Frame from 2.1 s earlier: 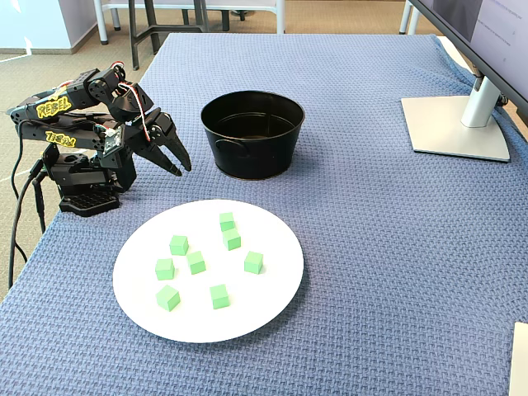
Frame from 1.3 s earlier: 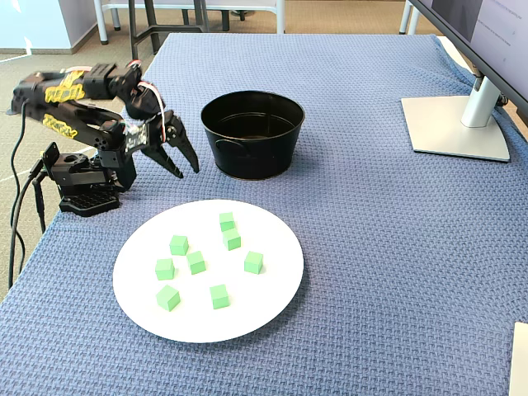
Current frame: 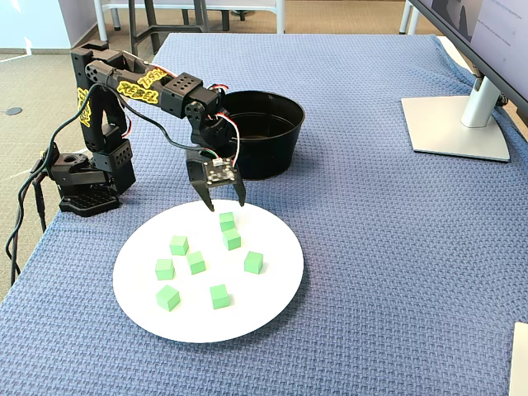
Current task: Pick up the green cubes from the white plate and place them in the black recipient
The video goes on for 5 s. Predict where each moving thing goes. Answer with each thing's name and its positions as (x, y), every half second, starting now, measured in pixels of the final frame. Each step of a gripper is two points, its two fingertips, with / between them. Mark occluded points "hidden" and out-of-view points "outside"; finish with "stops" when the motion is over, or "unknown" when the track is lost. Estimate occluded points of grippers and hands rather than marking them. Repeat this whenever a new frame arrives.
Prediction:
green cube: (227, 222) (226, 222) (224, 214) (217, 169) (206, 105) hidden hidden hidden hidden hidden hidden
gripper: (217, 213)/(233, 210) (216, 225)/(232, 221) (221, 227)/(224, 226) (214, 174)/(217, 173) (211, 105)/(213, 103) (248, 102)/(250, 101) (239, 102)/(258, 89) (225, 178)/(240, 175) (220, 224)/(233, 218) (223, 231)/(236, 223) (230, 238)/(243, 231)

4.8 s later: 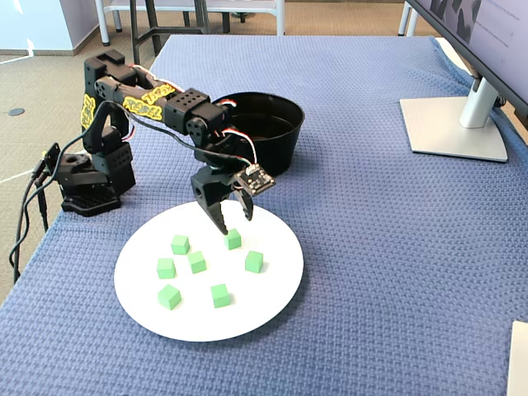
green cube: (232, 239) (232, 240) (232, 240) (239, 200) (232, 117) hidden hidden hidden hidden hidden hidden
gripper: (229, 236)/(242, 228) (229, 243)/(242, 235) (227, 252)/(231, 250) (240, 209)/(243, 207) (230, 110)/(232, 108) (244, 123)/(249, 119) (233, 106)/(241, 99) (206, 180)/(207, 179) (187, 254)/(208, 246) (189, 265)/(214, 252) (191, 271)/(194, 270)

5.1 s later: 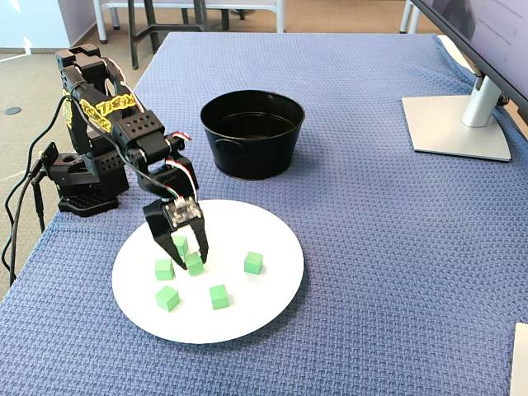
green cube: (194, 264) (214, 156) (238, 115) hidden hidden hidden hidden hidden hidden hidden hidden
green cube: (179, 245) (179, 245) (179, 245) (179, 245) (179, 245) (179, 245) (179, 245) (179, 245) (179, 245) (171, 245) (193, 186)
gripper: (191, 271)/(194, 270) (211, 170)/(214, 168) (237, 119)/(240, 118) (243, 121)/(259, 111) (231, 124)/(242, 117) (194, 203)/(202, 203) (180, 216)/(199, 215) (167, 236)/(187, 234) (169, 252)/(183, 250) (169, 253)/(172, 253) (189, 199)/(192, 199)

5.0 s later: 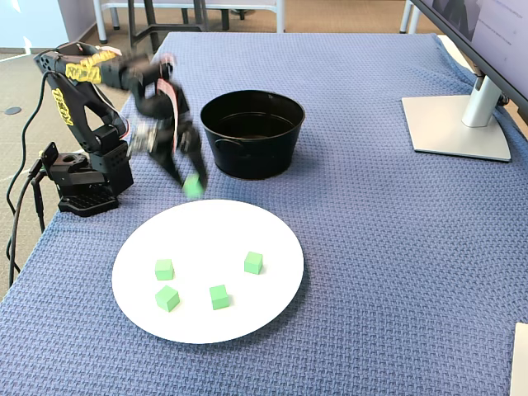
green cube: (193, 186) (234, 114) (252, 106) hidden hidden hidden hidden hidden hidden hidden hidden
green cube: (164, 269) (164, 269) (164, 269) (164, 269) (164, 269) (164, 269) (164, 269) (164, 267) (164, 265) (176, 221) (200, 125)
gripper: (189, 199)/(192, 199) (239, 118)/(242, 116) (252, 110)/(254, 109) (244, 102)/(263, 89) (198, 192)/(217, 187) (161, 257)/(185, 249) (149, 273)/(179, 261) (156, 278)/(176, 271) (158, 282)/(167, 279) (173, 238)/(177, 237) (202, 133)/(205, 132)

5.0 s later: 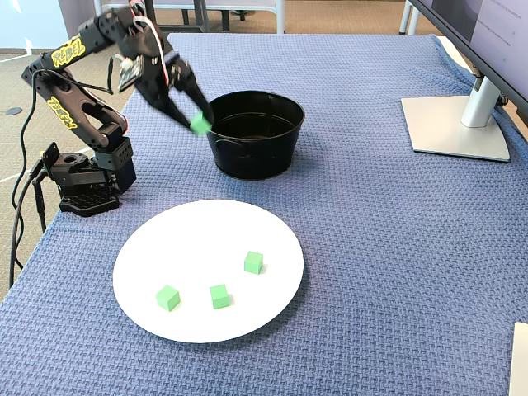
green cube: (200, 125) (239, 99) (265, 125) (261, 134) stops
gripper: (202, 133)/(205, 132) (243, 97)/(245, 95) (245, 102)/(269, 87) (241, 139)/(282, 117) (196, 224)/(238, 216) (163, 260)/(186, 274) (166, 277)/(186, 294) (172, 284)/(198, 295) (166, 289)/(189, 298) (161, 296)/(174, 302) (161, 296)/(164, 297)

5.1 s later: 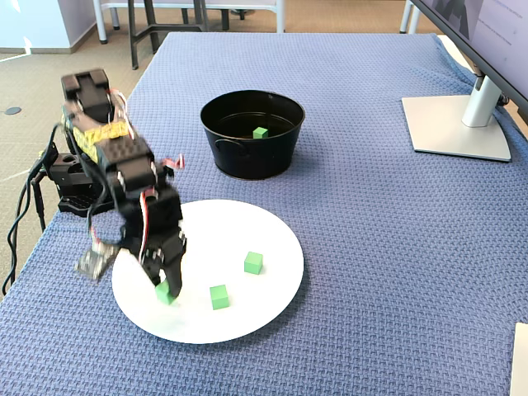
green cube: (167, 292) (201, 175) (232, 100) (255, 140) hidden hidden hidden hidden hidden hidden hidden
gripper: (163, 293)/(165, 295) (196, 186)/(199, 186) (230, 103)/(232, 101) (242, 104)/(265, 87) (223, 146)/(252, 135) (214, 236)/(240, 242) (227, 247)/(248, 255) (243, 255)/(263, 260) (243, 264)/(259, 269) (241, 267)/(251, 270) (245, 263)/(262, 266)

